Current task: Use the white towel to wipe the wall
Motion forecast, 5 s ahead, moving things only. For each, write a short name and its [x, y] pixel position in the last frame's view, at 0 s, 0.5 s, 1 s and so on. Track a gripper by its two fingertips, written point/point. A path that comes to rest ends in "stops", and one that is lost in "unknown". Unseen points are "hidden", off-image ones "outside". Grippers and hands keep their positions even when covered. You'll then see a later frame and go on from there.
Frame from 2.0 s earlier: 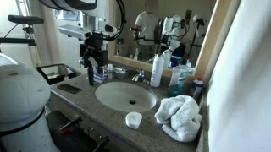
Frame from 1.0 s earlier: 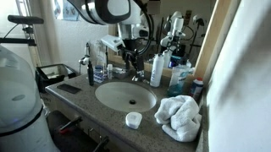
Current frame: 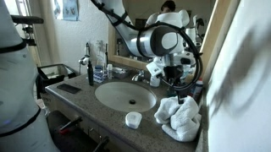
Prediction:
white towel: [179, 117] [179, 118] [179, 119] [179, 119] [182, 111] [188, 85] [199, 69] [219, 46] [218, 48] [221, 48] [220, 49]
gripper: [181, 102]/[173, 93] [188, 117]/[180, 105] [183, 116]/[180, 112] [183, 116]/[182, 115] [189, 103]/[188, 102] [191, 68]/[191, 67] [207, 36]/[207, 36] outside outside outside [249, 4]/[249, 4]

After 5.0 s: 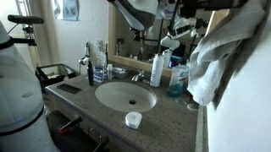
white towel: [220, 49] [221, 47] [221, 46] [220, 49] [216, 63] [212, 76] [214, 77] [220, 57] [221, 51] [220, 54] [212, 64]
gripper: [249, 4]/[249, 4] [253, 22]/[253, 22] outside outside [260, 0]/outside [242, 43]/[242, 43] [246, 46]/[247, 46] outside outside [256, 13]/[256, 13] [251, 21]/[252, 20]

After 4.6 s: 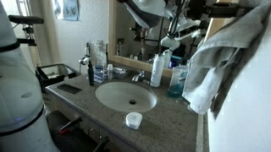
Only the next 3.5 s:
white towel: [219, 55] [210, 66] [201, 77] [192, 89] [183, 101] [179, 110] [178, 118] [177, 123]
gripper: [256, 14]/[256, 13] [248, 25]/[248, 24] [217, 45]/[218, 44] [186, 70]/[187, 69] [188, 88]/[188, 88] [181, 89]/[184, 84] [160, 64]/[162, 58] [139, 48]/[137, 43]

